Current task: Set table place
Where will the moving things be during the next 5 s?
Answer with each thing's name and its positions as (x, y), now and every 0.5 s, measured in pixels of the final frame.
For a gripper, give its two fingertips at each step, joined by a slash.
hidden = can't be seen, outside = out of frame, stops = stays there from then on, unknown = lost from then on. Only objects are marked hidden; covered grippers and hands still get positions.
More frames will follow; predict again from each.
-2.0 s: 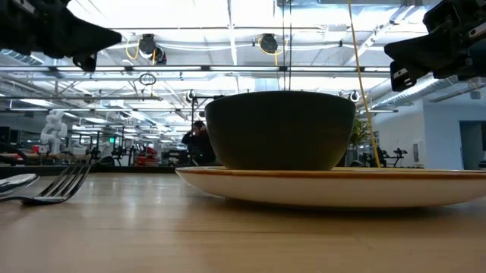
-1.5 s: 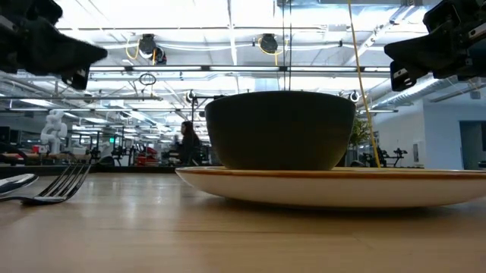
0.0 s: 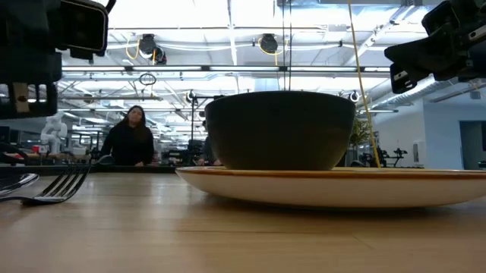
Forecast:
fork with teal handle: (23, 197) (44, 198) (65, 199) (82, 199) (82, 199) (82, 199) (82, 199) (86, 199) (124, 151) (163, 115) (184, 76)
dark bowl: (280, 130) (280, 130) (280, 130) (280, 130) (280, 130) (280, 130) (280, 130) (305, 130) (316, 130) stops
white plate with brown rim: (340, 187) (340, 187) (340, 187) (340, 187) (340, 187) (340, 187) (340, 187) (366, 186) (376, 186) stops
robot's left gripper: (37, 65)/(31, 24) outside outside (25, 195)/(42, 166) (69, 191)/(82, 162) (56, 217)/(62, 208) (61, 243)/(80, 242) (76, 244)/(77, 244) (153, 162)/(153, 161) (178, 104)/(178, 103) (207, 76)/(207, 76)

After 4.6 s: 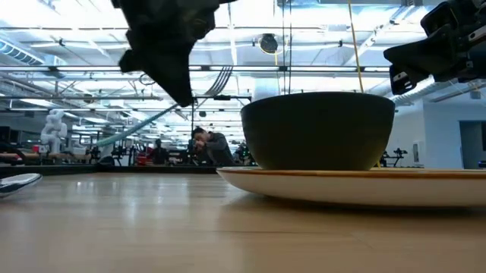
fork with teal handle: (171, 108) (188, 68) (164, 40) (142, 27) (144, 76) (149, 78) (164, 107) (178, 131) (186, 140) (194, 148) (197, 157)
robot's left gripper: (189, 105)/(190, 105) (200, 61)/(201, 61) outside outside (148, 65)/(148, 64) (154, 67)/(154, 66) (180, 79)/(180, 79) (187, 134)/(187, 134) (211, 132)/(211, 132) (206, 152)/(206, 152) (209, 159)/(209, 159)
robot's right gripper: (391, 71)/(391, 71) (391, 72)/(391, 72) (390, 61)/(390, 61) (390, 58)/(390, 58) (390, 60)/(390, 60) (390, 63)/(390, 63) stops

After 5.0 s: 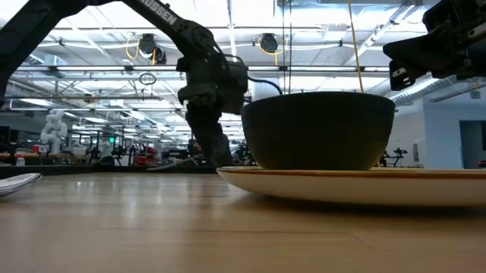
fork with teal handle: (197, 157) (194, 170) (194, 170) (183, 176) stops
robot's left gripper: (209, 159)/(209, 159) (204, 175)/(204, 174) (204, 175)/(204, 175) (194, 183)/(194, 182) (194, 183)/(193, 182) (194, 183)/(193, 182) (198, 184)/(195, 180) (192, 170)/(187, 166) (201, 121)/(199, 119) (195, 42)/(195, 41) (175, 37)/(175, 37)

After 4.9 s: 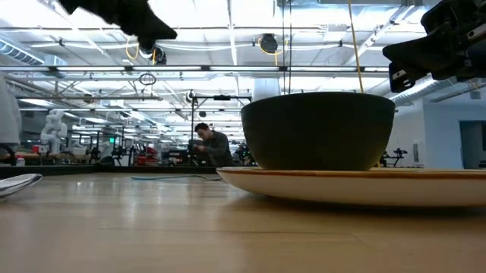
robot's left gripper: (179, 37)/(179, 37) (154, 54)/(154, 54) (139, 84)/(139, 84) (139, 81)/(139, 81) (140, 80)/(140, 80) (140, 80)/(139, 79) (140, 80)/(139, 79) (142, 84)/(141, 83) (142, 87)/(141, 86) stops
robot's right gripper: (390, 67)/(390, 67) (389, 68)/(389, 68) (389, 64)/(389, 64) (370, 74)/(370, 74) (333, 52)/(333, 52) (293, 53)/(293, 53) (263, 81)/(263, 81) (238, 101)/(238, 101) (223, 128)/(223, 128) (212, 151)/(212, 151) (199, 143)/(201, 144)

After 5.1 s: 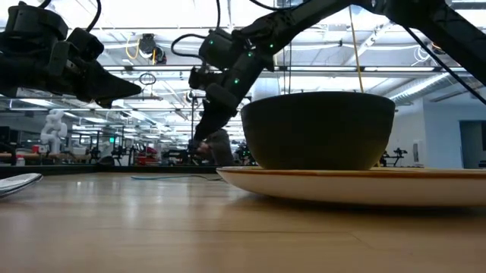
fork with teal handle: (181, 177) (181, 177) (181, 177) (180, 177) (178, 177) (176, 177) (193, 159) (201, 144) (213, 124) (225, 104) (237, 84)
robot's right gripper: (197, 146)/(200, 146) (195, 167)/(196, 166) (190, 179)/(192, 178) (188, 183)/(190, 182) (187, 191)/(187, 190) (191, 193)/(191, 193) (202, 165)/(202, 165) (209, 148)/(209, 148) (210, 130)/(210, 130) (225, 103)/(225, 103) (246, 92)/(245, 92)

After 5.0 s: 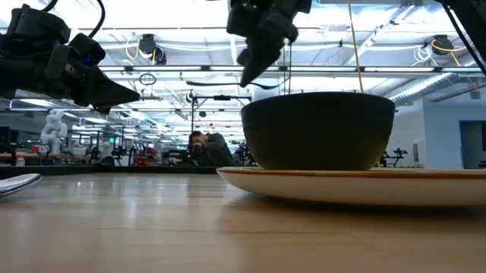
fork with teal handle: (237, 84) (254, 51) (291, 52) (324, 63) (362, 70) (402, 87) (433, 104) (444, 114) (432, 100) (431, 125) (423, 122)
robot's right gripper: (246, 92)/(245, 92) (259, 59)/(259, 59) (300, 61)/(300, 61) (333, 73)/(333, 73) (369, 76)/(369, 76) (409, 80)/(409, 80) (437, 116)/(437, 116) (426, 130)/(426, 130) (413, 110)/(413, 110) (414, 140)/(414, 140) (402, 138)/(401, 138)

